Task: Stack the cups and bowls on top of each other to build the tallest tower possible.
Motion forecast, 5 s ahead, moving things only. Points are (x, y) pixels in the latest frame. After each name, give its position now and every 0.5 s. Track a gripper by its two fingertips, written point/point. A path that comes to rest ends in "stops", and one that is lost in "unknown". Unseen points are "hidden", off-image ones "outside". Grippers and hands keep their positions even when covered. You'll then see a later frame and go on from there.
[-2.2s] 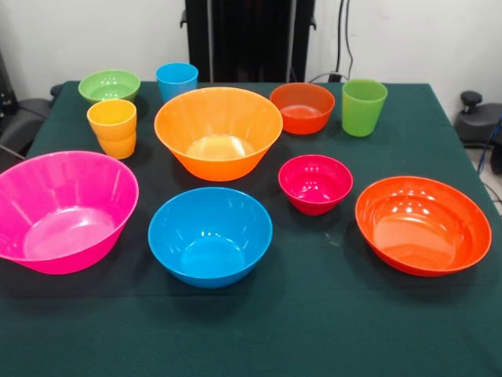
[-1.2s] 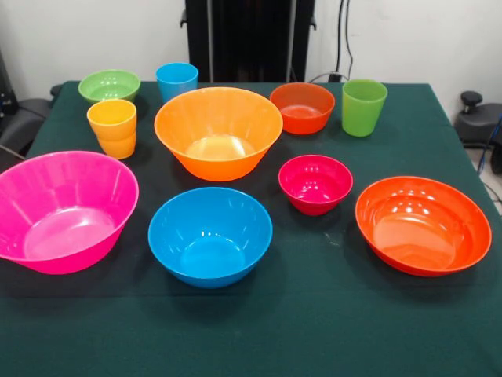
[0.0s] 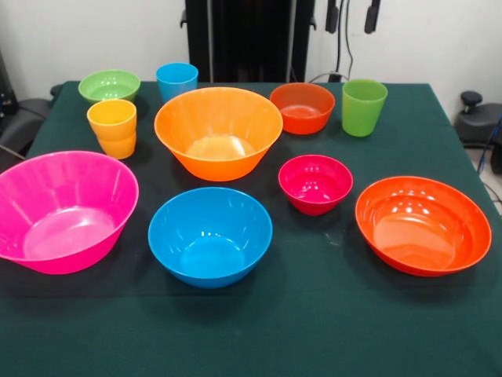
gripper: (370, 30)/(341, 30) (366, 47)/(337, 47) (363, 54)/(336, 54) (363, 57)/(335, 57) (362, 57)/(334, 57) (340, 54)/(311, 53) (331, 32)/(301, 31) (341, 6)/(313, 5) (346, 16)/(319, 16) (355, 35)/(328, 36) (360, 63)/(332, 63)

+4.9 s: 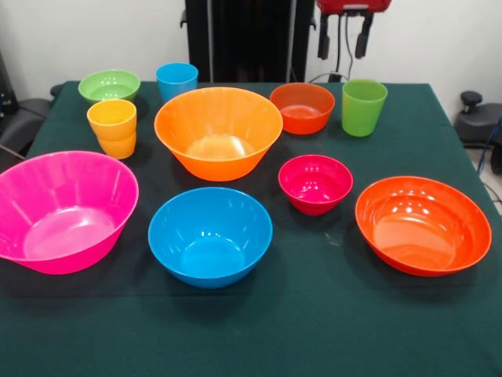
gripper: (360, 58)/(332, 59) (360, 85)/(331, 86) (363, 110)/(333, 110) (364, 113)/(334, 113) (347, 108)/(316, 108) (298, 98)/(267, 97) (295, 95)/(265, 94) (300, 93)/(270, 93) (300, 94)/(270, 94) (296, 109)/(266, 108) (296, 124)/(266, 124)

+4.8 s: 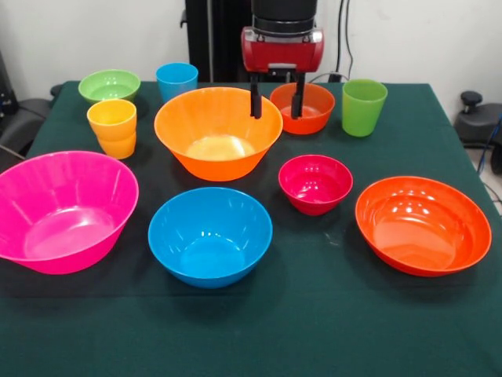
gripper: (295, 118)/(265, 118) (297, 133)/(269, 134) (301, 139)/(273, 141) (302, 143)/(276, 145) (301, 145)/(275, 147) (301, 137)/(275, 139) (299, 121)/(272, 123) (307, 99)/(278, 100) (339, 74)/(310, 75) (347, 67)/(316, 68) (341, 69)/(311, 69)

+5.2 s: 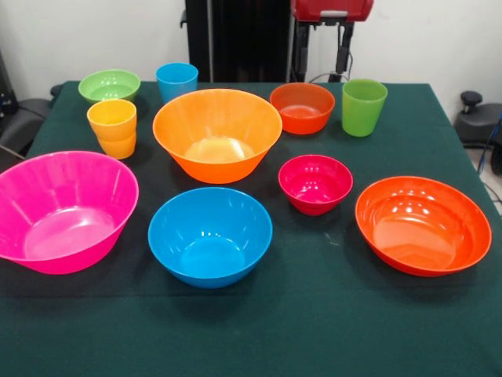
gripper: (340, 73)/(311, 74) (333, 85)/(305, 85) (306, 89)/(277, 89) (294, 89)/(265, 88) (305, 89)/(276, 89) (309, 98)/(281, 98) (309, 110)/(282, 110) (294, 111)/(294, 111) stops

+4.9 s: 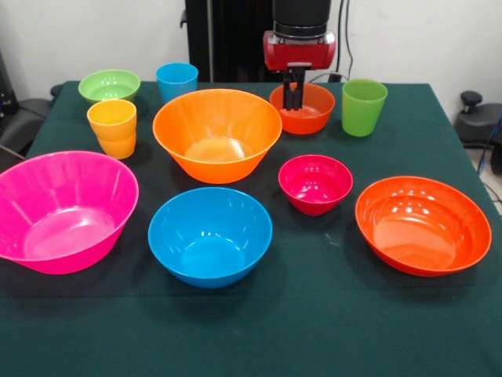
large light-orange bowl: (217, 136) (217, 136) (217, 136) (217, 136) (218, 136) (225, 134) (234, 135) (232, 138) (223, 140) stops
gripper: (297, 109)/(297, 109) (308, 109)/(283, 109) (308, 109)/(283, 109) (305, 109)/(280, 109) (306, 111)/(281, 112) (305, 116)/(281, 117) (298, 124)/(274, 125) (297, 124)/(273, 124) (284, 122)/(278, 122) (284, 121)/(278, 121) (283, 117)/(279, 117)

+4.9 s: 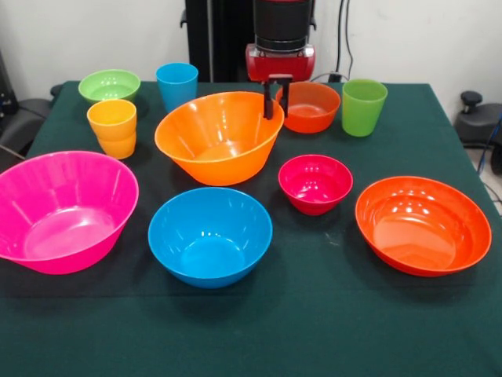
large light-orange bowl: (220, 138) (225, 134) (230, 122) (233, 108) (234, 101) (235, 98) (242, 72) (248, 52) (250, 49) (255, 57) (289, 68)
gripper: (282, 119)/(278, 119) (282, 107)/(281, 107) (288, 93)/(288, 93) (289, 79)/(289, 79) (291, 72)/(291, 72) (291, 70)/(291, 70) (301, 41)/(301, 41) (313, 3)/(313, 3) (310, 13)/(310, 13) (310, 22)/(310, 22) (351, 34)/(351, 34)

